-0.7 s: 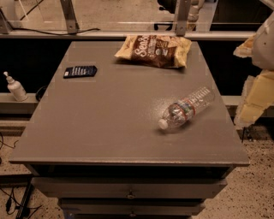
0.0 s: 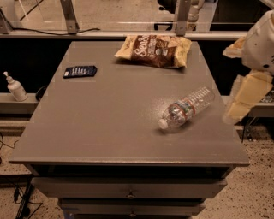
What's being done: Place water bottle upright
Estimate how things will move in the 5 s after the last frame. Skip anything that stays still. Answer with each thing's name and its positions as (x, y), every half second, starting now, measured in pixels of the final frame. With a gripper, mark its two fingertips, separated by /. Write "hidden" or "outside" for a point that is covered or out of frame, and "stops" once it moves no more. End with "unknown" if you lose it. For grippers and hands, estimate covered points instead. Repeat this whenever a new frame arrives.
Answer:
clear plastic water bottle: (188, 108) (188, 108) (188, 108) (188, 108) (188, 108) (188, 108) (186, 106) (185, 101) (190, 89) (193, 75) (190, 61)
robot gripper with yellow fingers: (223, 53)/(227, 121) (191, 53)/(197, 118) (175, 57)/(188, 118) (171, 64)/(190, 122) (171, 72)/(196, 129) (168, 84)/(189, 132) (167, 92)/(181, 126) (168, 94)/(176, 116) (174, 80)/(179, 102) (180, 61)/(180, 83) (180, 47)/(177, 65)

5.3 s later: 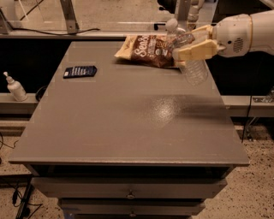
clear plastic water bottle: (187, 53) (188, 52) (188, 51) (192, 51) (204, 57) (208, 68) (209, 74) (207, 77) (206, 79) (206, 78) (206, 76)
robot gripper with yellow fingers: (178, 39)/(174, 55) (181, 39)/(176, 52) (184, 38)/(178, 50) (191, 40)/(184, 50) (205, 44)/(197, 55) (210, 55)/(203, 66) (211, 61)/(204, 71) (209, 64)/(203, 74) (208, 67)/(201, 77) (209, 66)/(206, 84) (210, 65)/(210, 91)

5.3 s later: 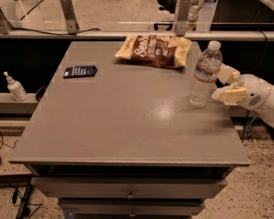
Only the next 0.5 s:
robot gripper with yellow fingers: (211, 65)/(213, 96) (227, 58)/(231, 94)

